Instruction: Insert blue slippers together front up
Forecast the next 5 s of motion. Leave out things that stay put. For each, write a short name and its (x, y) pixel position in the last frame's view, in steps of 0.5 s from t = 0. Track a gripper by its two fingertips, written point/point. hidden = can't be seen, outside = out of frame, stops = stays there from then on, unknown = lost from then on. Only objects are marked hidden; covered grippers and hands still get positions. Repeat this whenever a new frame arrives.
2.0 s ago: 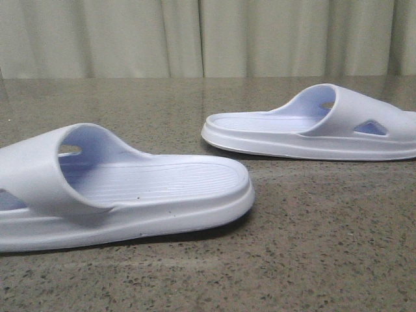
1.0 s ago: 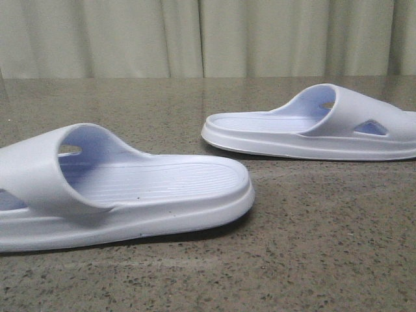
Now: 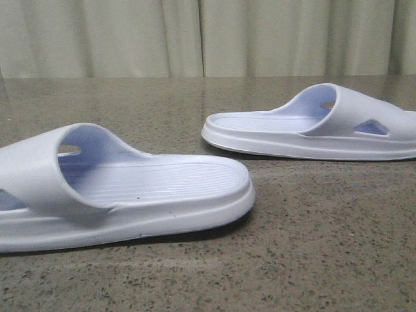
pale blue slipper: (112, 192) (112, 192) (112, 192) (112, 192) (112, 192) (112, 192) (112, 192) (113, 192) (115, 191) (119, 183) (124, 158)

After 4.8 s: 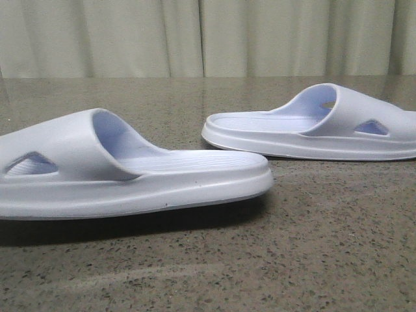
pale blue slipper: (122, 172) (128, 137) (139, 82) (149, 28) (149, 19) (147, 19) (147, 19) (146, 20) (145, 21) (142, 23) (140, 24)
pale blue slipper: (318, 127) (318, 127) (318, 127) (318, 127) (318, 127) (318, 127) (318, 127) (318, 127) (324, 115) hidden hidden
right gripper: outside outside outside outside outside (415, 44)/(411, 115) (413, 45)/(409, 115) (411, 47)/(409, 118) (413, 31)/(412, 106) outside outside

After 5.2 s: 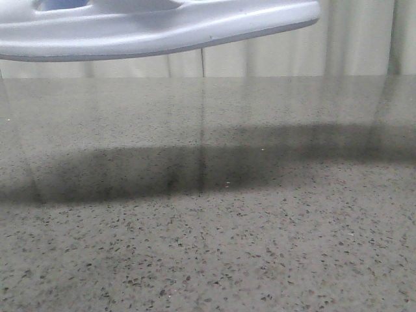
pale blue slipper: (140, 24) (157, 33) (174, 42) (183, 43) (182, 33) (198, 11) (188, 22) (170, 36) (176, 31) (169, 40) (153, 96)
pale blue slipper: hidden hidden hidden (269, 5) (234, 1) hidden hidden (242, 5) (247, 4) (292, 9) (292, 70)

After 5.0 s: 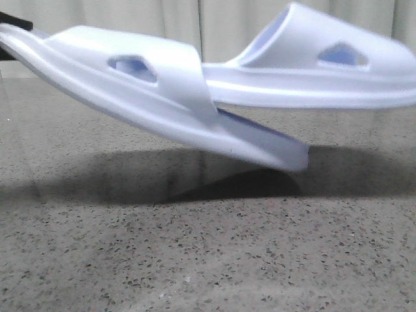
pale blue slipper: (153, 96) (172, 135) (171, 144) (173, 157) stops
pale blue slipper: (292, 70) (296, 99) (294, 116) (286, 115) (284, 114) stops
left gripper: (31, 26)/(21, 52) (61, 96)/(47, 117) (59, 92)/(38, 128) (46, 101)/(17, 151) outside outside outside outside outside outside outside

